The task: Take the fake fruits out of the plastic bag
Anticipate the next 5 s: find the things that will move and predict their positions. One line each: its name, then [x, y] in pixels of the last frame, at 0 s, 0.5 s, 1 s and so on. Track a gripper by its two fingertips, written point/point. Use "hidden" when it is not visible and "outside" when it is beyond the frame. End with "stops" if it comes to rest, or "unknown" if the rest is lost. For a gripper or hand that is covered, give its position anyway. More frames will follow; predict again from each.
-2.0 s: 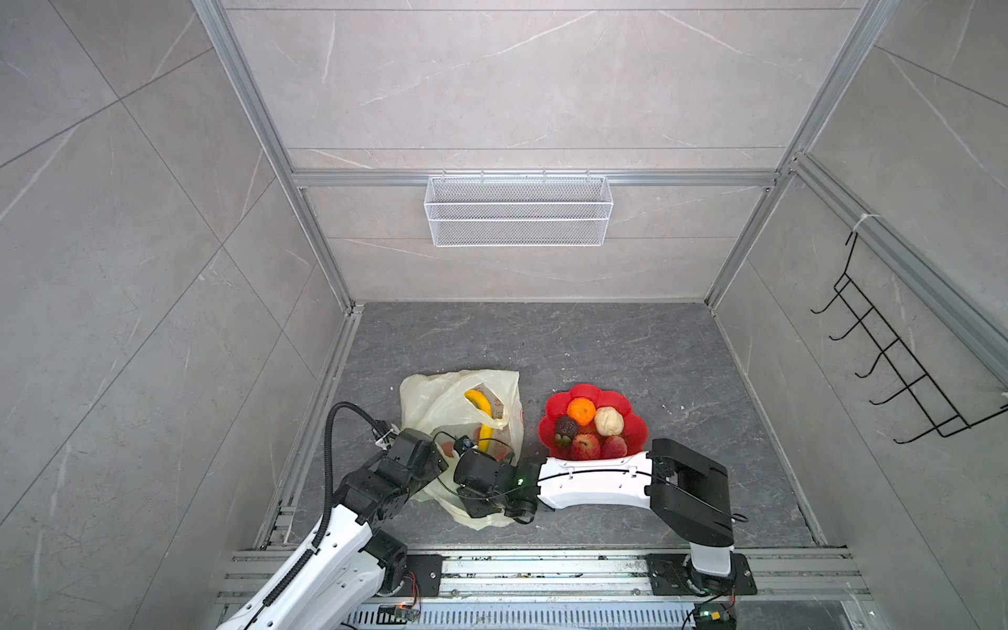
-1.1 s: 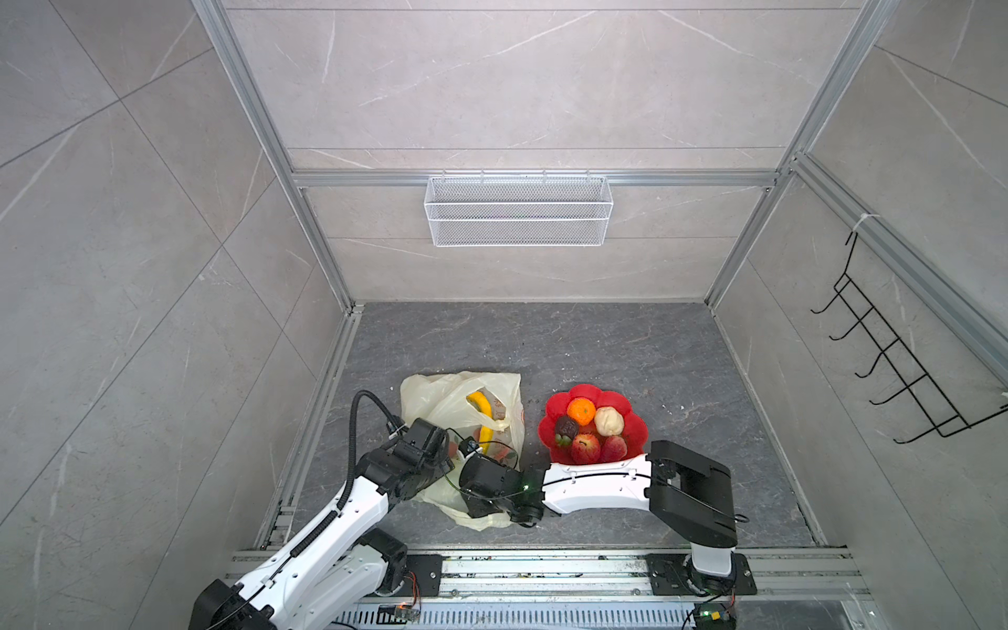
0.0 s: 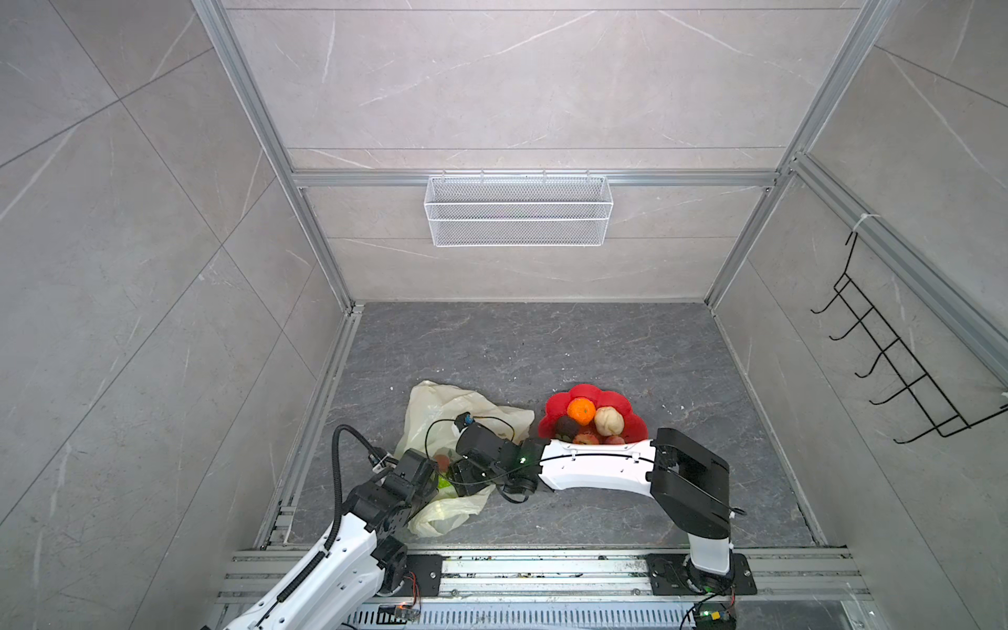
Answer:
pale yellow plastic bag: [458, 452] [458, 447] [457, 441] [457, 441] [457, 441] [459, 440] [462, 431] stops
round green fruit: [446, 479] [447, 474] hidden hidden hidden [472, 438] [493, 423] [539, 403] [595, 411] [633, 425] [627, 429]
robot's left gripper: [422, 492]/[424, 490] [432, 484]/[434, 483] [438, 481]/[439, 479] [438, 480]/[439, 478] [437, 482]/[438, 480] [438, 480]/[439, 479] [438, 464]/[440, 462] stops
robot's right gripper: [448, 477]/[472, 464] [444, 479]/[470, 470] [446, 465]/[474, 459] [456, 449]/[485, 445] [460, 449]/[485, 445] [465, 439]/[490, 436] [480, 427]/[503, 425] [530, 406]/[553, 407] [593, 407]/[617, 413] [627, 417]/[651, 427] [619, 422]/[642, 430]

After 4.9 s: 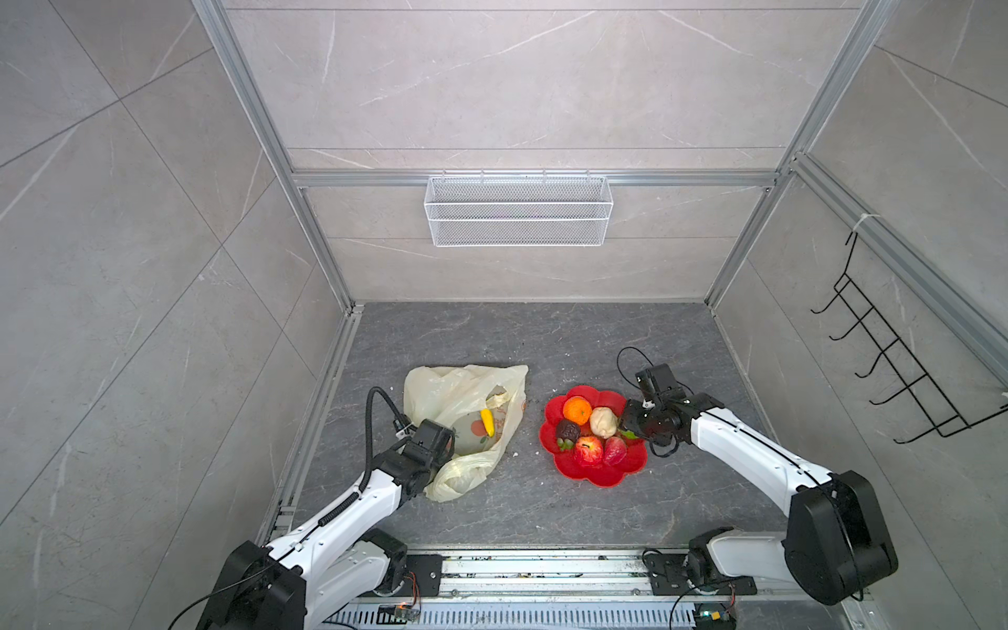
robot's right gripper: [621, 421]/[645, 430] [612, 424]/[638, 433] [610, 421]/[641, 431] [596, 404]/[629, 408] [481, 425]/[506, 414] [463, 425]/[481, 418] [477, 407]/[493, 402] [477, 411]/[492, 406] [479, 408]/[490, 404] [478, 407]/[490, 402] [500, 431]/[513, 426]

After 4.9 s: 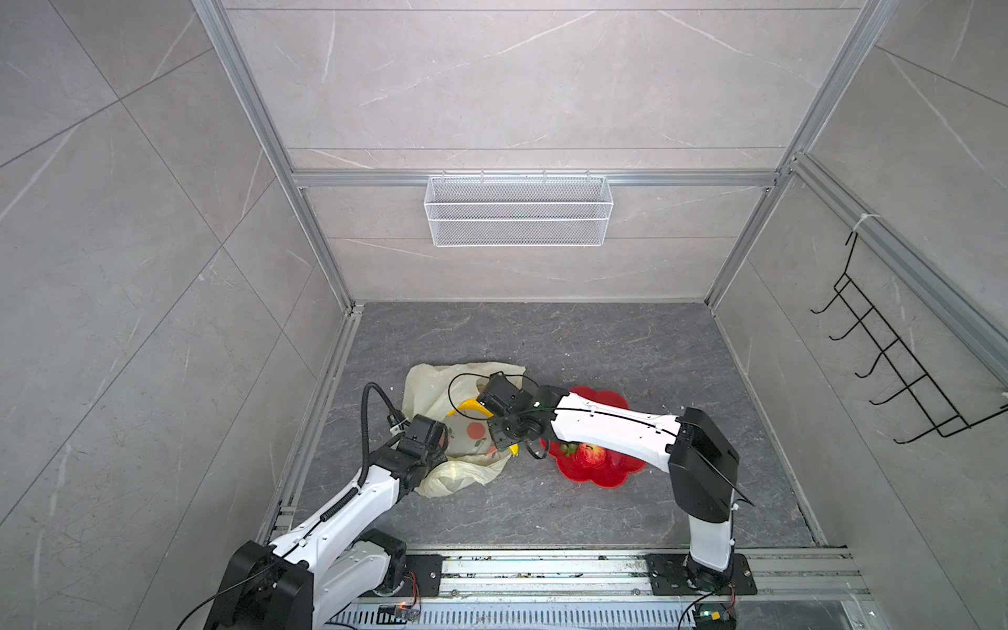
yellow banana: [491, 419] [499, 421] [535, 408] [567, 417] [585, 421] [590, 410] [592, 395] [591, 395] [594, 400] stops
robot's left gripper: [428, 457]/[431, 455] [426, 457]/[428, 455] [425, 457]/[427, 455] [424, 457]/[426, 456] [424, 457]/[426, 456] [424, 457]/[426, 455] [424, 457]/[426, 456] [425, 458]/[428, 456] [425, 459]/[427, 457] [429, 458]/[431, 456] [447, 444]/[449, 444]
robot's right gripper: [498, 431]/[510, 426] [511, 438]/[523, 433] [552, 430]/[565, 425] [598, 415]/[611, 413] [610, 422]/[621, 420] [604, 412]/[615, 410] [606, 394]/[616, 393] [602, 400]/[611, 398] [603, 403]/[623, 400] [606, 391]/[634, 388] [513, 422]/[534, 412]

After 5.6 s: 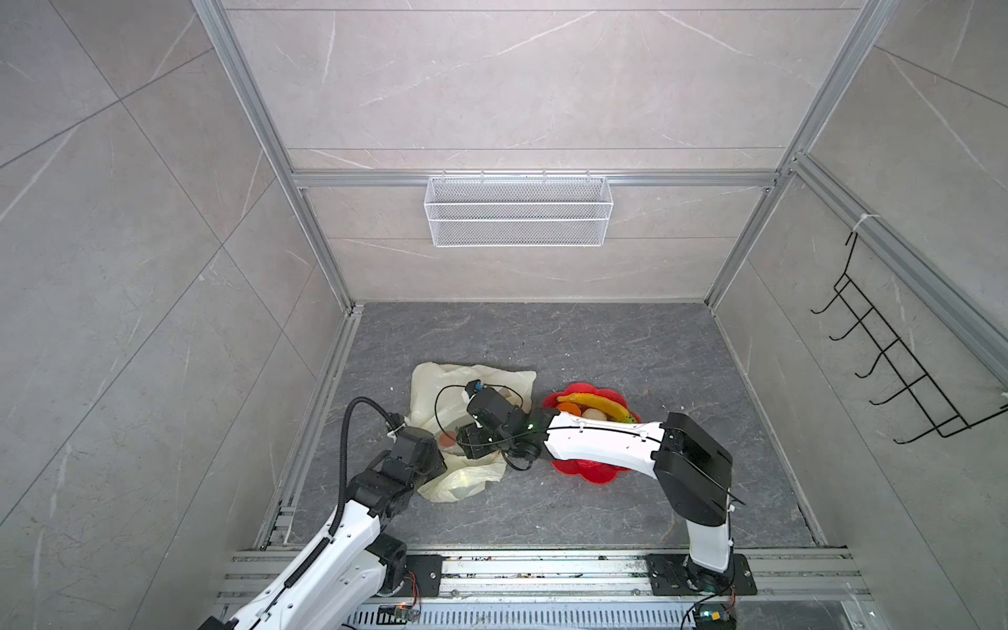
pale yellow plastic bag: [465, 428] [461, 433] [458, 435] [457, 435] [455, 439] [454, 442] [450, 439] [447, 434] [454, 440] [463, 450] [462, 445]
green grape bunch: hidden [427, 441] [425, 440] [423, 439] [421, 447] [422, 453] [415, 455] [406, 456] [410, 455] stops
robot's left gripper: [433, 455]/[435, 454] [418, 458]/[420, 456] [418, 456]/[420, 454] [422, 458]/[423, 457] [401, 485]/[403, 484] [403, 485]/[404, 483] [404, 478]/[404, 478] stops
robot's right gripper: [457, 440]/[477, 431] [438, 445]/[463, 439] [418, 442]/[448, 442] [410, 443]/[441, 444] [438, 439]/[465, 441] [442, 440]/[467, 439] [403, 448]/[428, 442] [398, 455]/[429, 447] [407, 448]/[428, 442] [434, 439]/[449, 435] [419, 441]/[442, 435]

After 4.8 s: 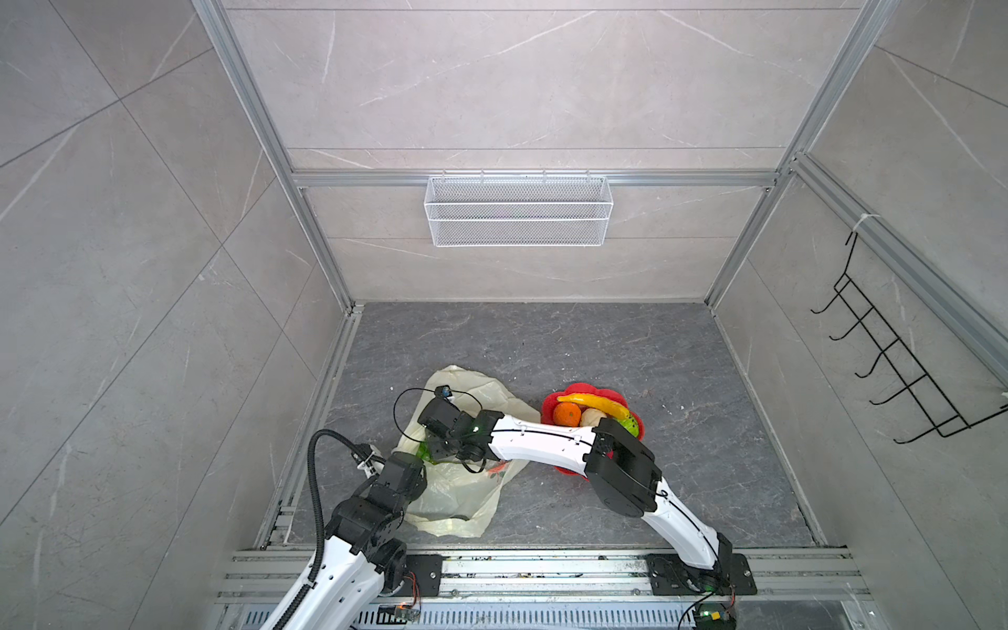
pale yellow plastic bag: [463, 449] [460, 441] [462, 444] [464, 450] [462, 449] [460, 437] [450, 419] [443, 409] stops
green grape bunch: [424, 452] [406, 454] [419, 453] [440, 453] [455, 453] [464, 456] [473, 455] [506, 440] [558, 420] [567, 425] [563, 427]
robot's left gripper: [408, 478]/[408, 478] [409, 476]/[409, 476] [409, 476]/[409, 476] [408, 480]/[409, 480] [405, 472]/[405, 472] [392, 446]/[392, 446] [377, 432]/[377, 431] [376, 432]/[377, 431] [378, 439]/[379, 438] stops
robot's right gripper: [428, 441]/[449, 434] [416, 441]/[439, 435] [432, 436]/[438, 434] [440, 430]/[445, 429] [459, 424]/[463, 422] [468, 444]/[472, 442] [471, 451]/[476, 449] [506, 429]/[511, 427] [561, 406]/[567, 405] [568, 418]/[581, 414] [558, 423]/[581, 420]

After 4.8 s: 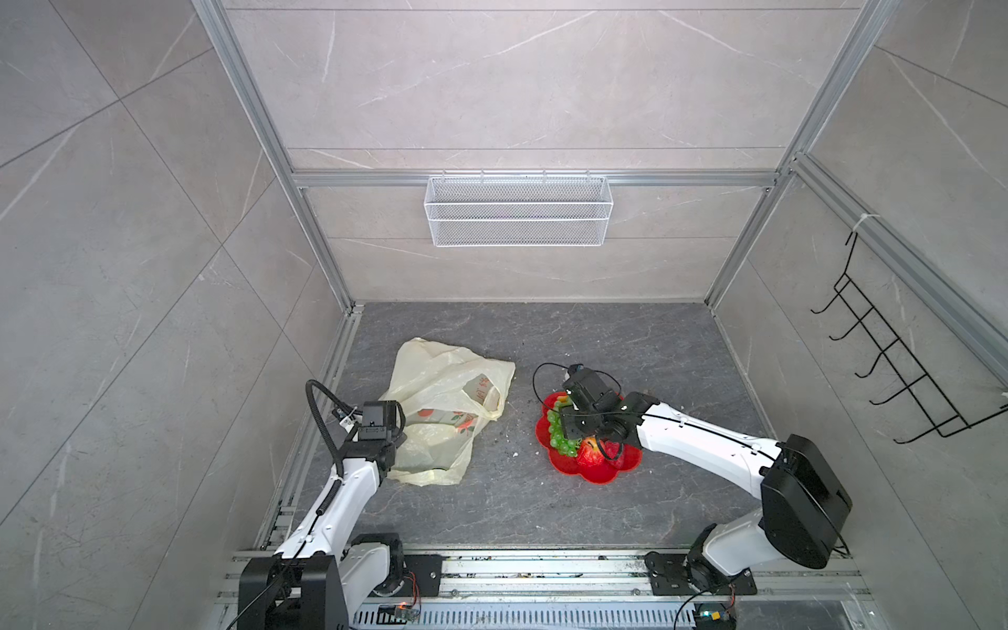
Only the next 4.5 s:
pale yellow plastic bag: [444, 409] [444, 411] [444, 411] [444, 411] [468, 399] [512, 389] [538, 384] stops
robot's left gripper: [379, 439]/[379, 439] [379, 441]/[379, 441] [379, 442]/[379, 441] [380, 441]/[381, 440] [425, 411]/[425, 410] [484, 398]/[484, 398] [531, 402]/[531, 402] [542, 406]/[542, 406] stops
robot's right gripper: [560, 420]/[581, 416] [554, 423]/[579, 424] [553, 415]/[575, 422] [549, 408]/[570, 420] [552, 409]/[571, 419] [544, 413]/[565, 420] [540, 412]/[561, 418] [540, 410]/[561, 418] [541, 411]/[562, 418] [541, 425]/[569, 426]

